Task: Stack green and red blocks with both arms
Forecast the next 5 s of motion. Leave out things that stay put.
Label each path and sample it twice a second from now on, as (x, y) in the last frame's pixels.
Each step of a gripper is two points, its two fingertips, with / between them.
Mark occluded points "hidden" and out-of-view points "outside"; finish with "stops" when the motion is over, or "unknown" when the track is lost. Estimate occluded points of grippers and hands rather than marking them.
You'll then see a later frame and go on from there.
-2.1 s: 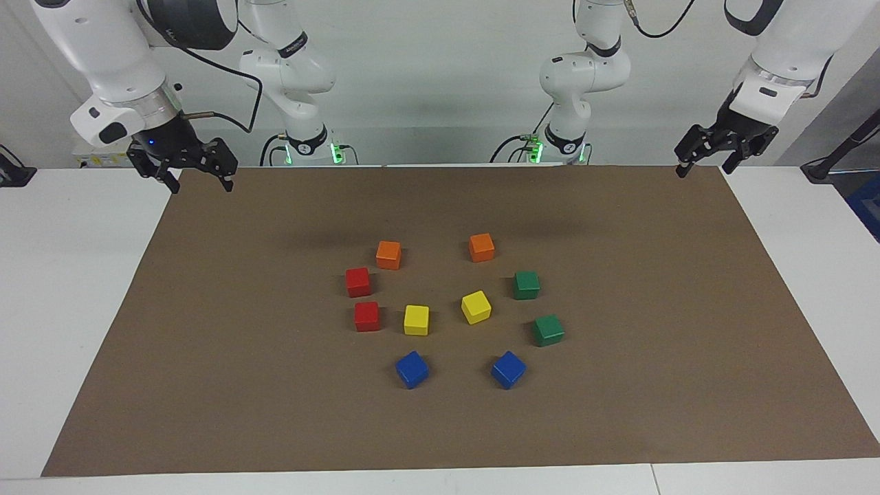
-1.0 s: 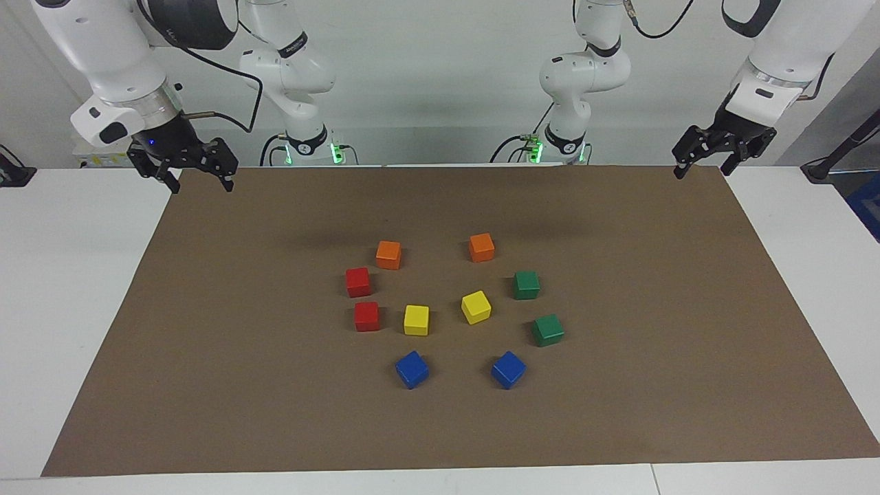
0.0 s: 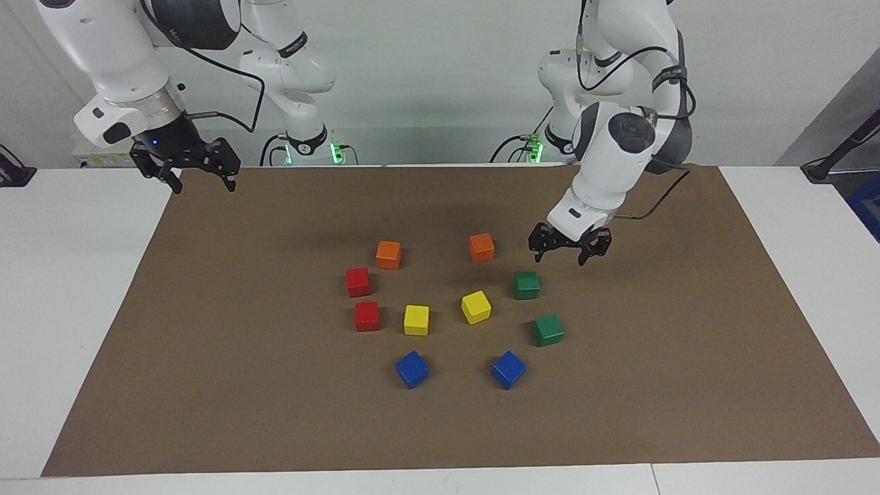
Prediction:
green block: (527, 285) (527, 285) (527, 285) (527, 285) (562, 279) (615, 271) (672, 265) (691, 267) (684, 274) (679, 278) (678, 279)
red block: (357, 282) (357, 282) (357, 282) (357, 282) (357, 282) (357, 282) (359, 282) (321, 288) (249, 297) (222, 301) (223, 302)
robot's left gripper: (539, 261)/(579, 264) (516, 284)/(553, 287) (512, 291)/(548, 295) (512, 290)/(546, 293) (518, 290)/(539, 292) (590, 279)/(613, 278) (673, 264)/(695, 264) (680, 271)/(701, 272) (674, 278)/(695, 279) (669, 284)/(690, 285) (667, 284)/(695, 285)
robot's right gripper: (181, 189)/(231, 188) (197, 197)/(246, 195) (281, 242)/(325, 241) (313, 275)/(354, 272) (330, 282)/(369, 279) (334, 283)/(372, 280) (344, 281)/(377, 277) (334, 284)/(356, 282) (219, 296)/(244, 293) (213, 300)/(237, 296) (211, 300)/(235, 296)

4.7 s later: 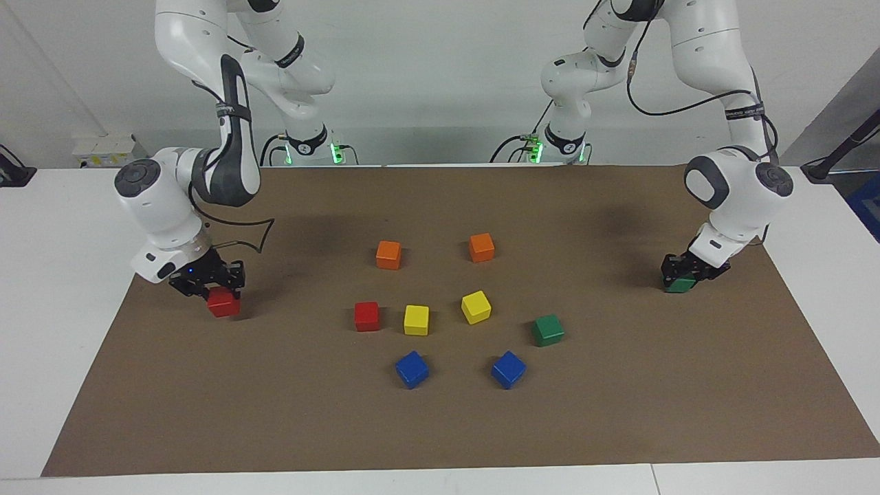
green block: (547, 330) (547, 330) (547, 330) (547, 330) (547, 330) (547, 330) (547, 330) (553, 330) (612, 309) (686, 273) (695, 267)
robot's left gripper: (669, 285)/(690, 286) (667, 283)/(702, 284) (661, 278)/(702, 279) (572, 297)/(612, 297) (536, 324)/(573, 321) (529, 329)/(565, 324) (531, 332)/(561, 326) (532, 332)/(552, 327) (599, 309)/(621, 305) (670, 268)/(693, 268) (680, 264)/(701, 264)
robot's right gripper: (212, 301)/(237, 297) (212, 300)/(236, 296) (218, 301)/(241, 297) (221, 302)/(245, 298) (219, 303)/(249, 299) (205, 295)/(246, 288) (220, 260)/(266, 258) (330, 261)/(374, 265) (343, 292)/(385, 299) (343, 305)/(384, 309) (342, 312)/(383, 314)

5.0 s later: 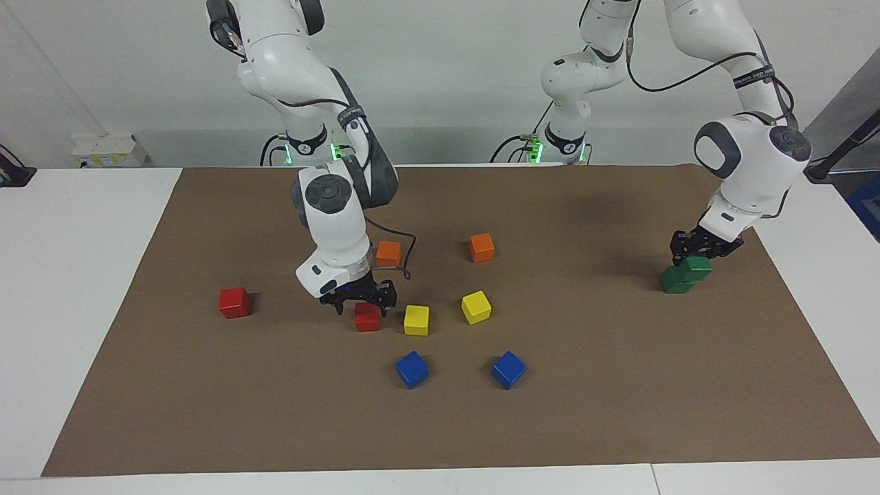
red block: (367, 316) (367, 316) (346, 304) (303, 282) (216, 259) (209, 267) (216, 279) (218, 285) stops
robot's left gripper: (679, 264)/(701, 264) (675, 267)/(696, 267) (673, 268)/(694, 268) (675, 268)/(697, 269) (669, 263)/(706, 266) (696, 243)/(738, 247) (707, 215)/(750, 216) (702, 199)/(745, 197) (688, 179)/(731, 178) stops
robot's right gripper: (342, 312)/(383, 314) (344, 315)/(383, 316) (351, 318)/(379, 318) (294, 285)/(319, 284) (191, 252)/(218, 249) (200, 272)/(226, 269) (204, 282)/(229, 278) (207, 288)/(232, 285) stops

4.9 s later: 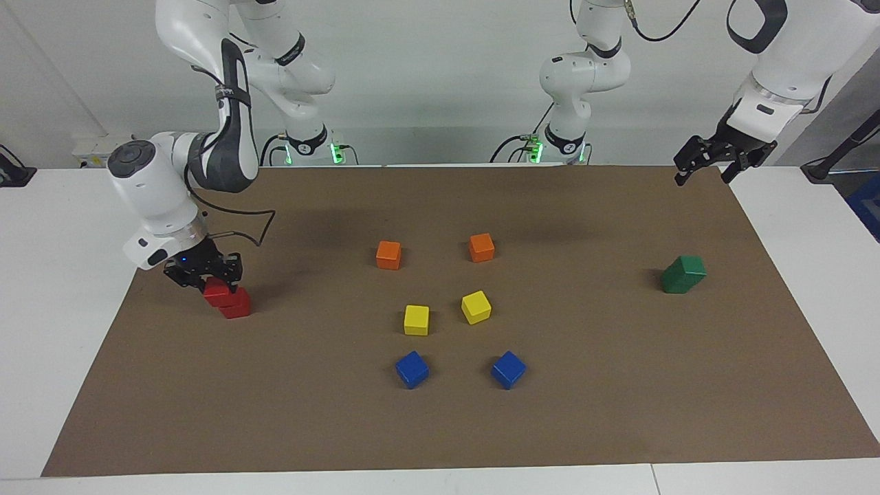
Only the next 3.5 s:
robot's right gripper: (208, 293)/(233, 291) (211, 294)/(235, 291) (214, 296)/(238, 293) (205, 295)/(243, 291) (196, 280)/(239, 275) (196, 196)/(245, 192) (193, 191)/(244, 186) (198, 196)/(249, 190)

